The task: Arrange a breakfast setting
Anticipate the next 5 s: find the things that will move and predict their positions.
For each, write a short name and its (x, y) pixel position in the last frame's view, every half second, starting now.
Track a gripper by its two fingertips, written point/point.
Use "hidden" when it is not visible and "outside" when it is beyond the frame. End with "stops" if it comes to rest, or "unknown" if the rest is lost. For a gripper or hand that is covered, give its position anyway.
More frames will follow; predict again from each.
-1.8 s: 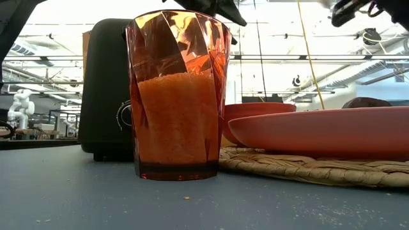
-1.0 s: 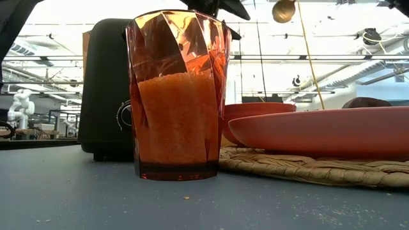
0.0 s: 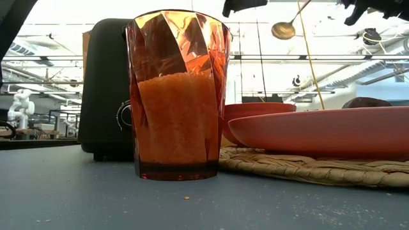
gold spoon: (291, 20) (288, 24) (285, 26) (284, 26) (278, 27) (271, 28) (264, 29) (246, 25) (228, 22) stops
robot's left gripper: (266, 3)/outside (276, 16)/outside (283, 32)/(297, 13) (285, 33)/(294, 21) (290, 27)/(291, 26) (287, 33)/(287, 32) (263, 37)/(264, 37) (219, 36)/(220, 35) (217, 30)/(218, 29) (222, 28)/(222, 27) (222, 26)/(222, 25)
robot's right gripper: outside outside outside outside outside outside outside/(303, 6) outside outside outside (236, 27)/(236, 17)

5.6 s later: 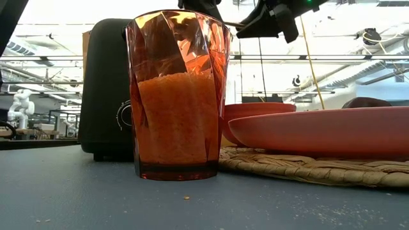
gold spoon: (228, 24) (229, 25) (230, 26) (230, 26) (231, 26) (238, 30) (252, 25) (264, 17) (282, 26) (313, 61) (321, 74)
robot's left gripper: (222, 28)/(223, 26) (222, 28)/(223, 26) (222, 28)/(223, 26) (223, 28)/(225, 24) (223, 29)/(227, 16) (205, 20)/(208, 8) (170, 3)/outside (166, 27)/(168, 21) (166, 47)/(168, 41) (172, 42)/(173, 36) (172, 42)/(173, 36)
robot's right gripper: (239, 35)/(239, 29) (240, 36)/(239, 33) (240, 36)/(240, 35) (240, 35)/(239, 34) (240, 35)/(240, 35) (243, 39)/(243, 39) (258, 35)/(258, 35) (267, 26)/(267, 27) (277, 26)/(277, 27) (309, 64)/(311, 65) (318, 79)/(319, 80)

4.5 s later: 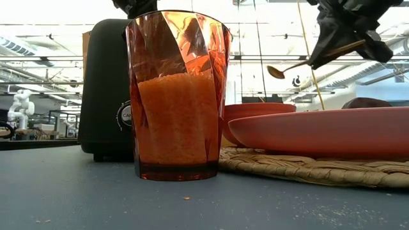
gold spoon: (313, 61) (321, 74) (319, 85) (311, 96) (300, 107) (295, 117) (294, 122) (295, 124) hidden hidden hidden
robot's left gripper: (172, 42)/(173, 36) (172, 42)/(173, 36) (172, 42)/(173, 36) (172, 42)/(173, 36) (172, 42)/(173, 36) (171, 42)/(173, 37) (171, 42)/(172, 37) (171, 42)/(172, 37) (171, 42)/(172, 37) (169, 38)/(170, 33) (128, 2)/outside
robot's right gripper: (309, 64)/(311, 65) (318, 79)/(319, 80) (317, 89)/(319, 90) (306, 99)/(308, 100) (302, 108)/(304, 108) (300, 113)/(302, 113) (300, 123)/(302, 124) (300, 123)/(304, 124) (298, 124)/(308, 126) (311, 110)/(316, 112) (314, 67)/(316, 69)

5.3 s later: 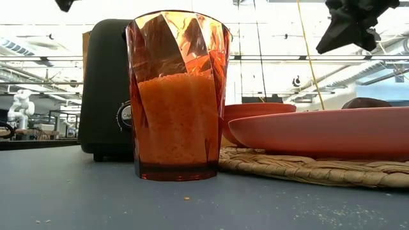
robot's left gripper: outside (93, 26)/(88, 16) (103, 44)/(100, 36) (113, 63)/(111, 56) (113, 70)/(110, 64) stops
robot's right gripper: (317, 50)/(319, 52) (324, 40)/(324, 42) (327, 35)/(327, 37) (329, 33)/(329, 35) (331, 27)/(331, 29) (341, 15)/(340, 17) (350, 7)/(348, 10) (328, 19)/(326, 21) (323, 44)/(321, 46) (315, 62)/(314, 63) (315, 57)/(314, 58)

